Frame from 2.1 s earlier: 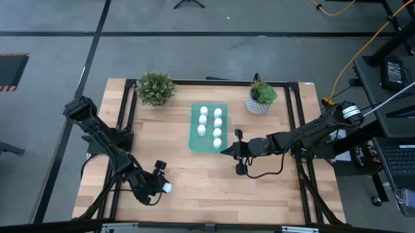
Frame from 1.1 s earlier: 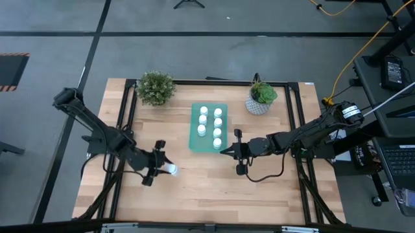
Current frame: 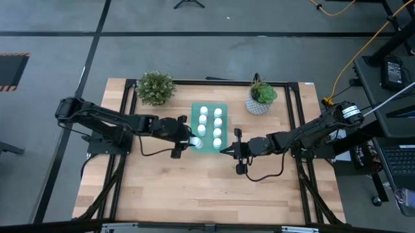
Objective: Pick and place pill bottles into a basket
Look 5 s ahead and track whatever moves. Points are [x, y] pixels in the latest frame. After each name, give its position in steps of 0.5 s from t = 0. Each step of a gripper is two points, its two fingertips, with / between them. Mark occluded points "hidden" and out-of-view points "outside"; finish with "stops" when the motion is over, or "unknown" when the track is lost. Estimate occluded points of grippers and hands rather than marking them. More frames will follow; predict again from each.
robot's left gripper: [196, 138]/[195, 145] [201, 137]/[200, 144] [202, 138]/[201, 144] [202, 138]/[200, 145] [201, 138]/[200, 145] [202, 137]/[201, 145] [200, 137]/[198, 145] [180, 134]/[180, 136] [169, 134]/[169, 134] [163, 131]/[163, 131] [164, 130]/[164, 130]
robot's right gripper: [220, 152]/[220, 152] [221, 153]/[221, 153] [221, 153]/[221, 152] [221, 153]/[221, 153] [221, 153]/[221, 153] [221, 153]/[221, 153] [221, 153]/[221, 153] [222, 153]/[222, 152] [221, 154]/[221, 154] [219, 146]/[219, 146] [241, 133]/[241, 133]

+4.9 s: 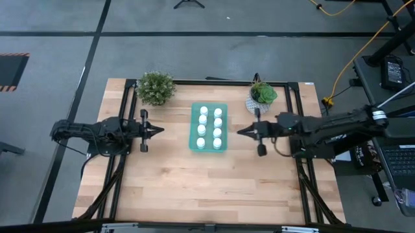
robot's right gripper: [237, 133]/[237, 133] [257, 128]/[257, 128] [260, 131]/[260, 131] [260, 131]/[260, 131] [260, 131]/[260, 131] [260, 131]/[260, 131] [261, 130]/[261, 130] [262, 144]/[262, 143] stops

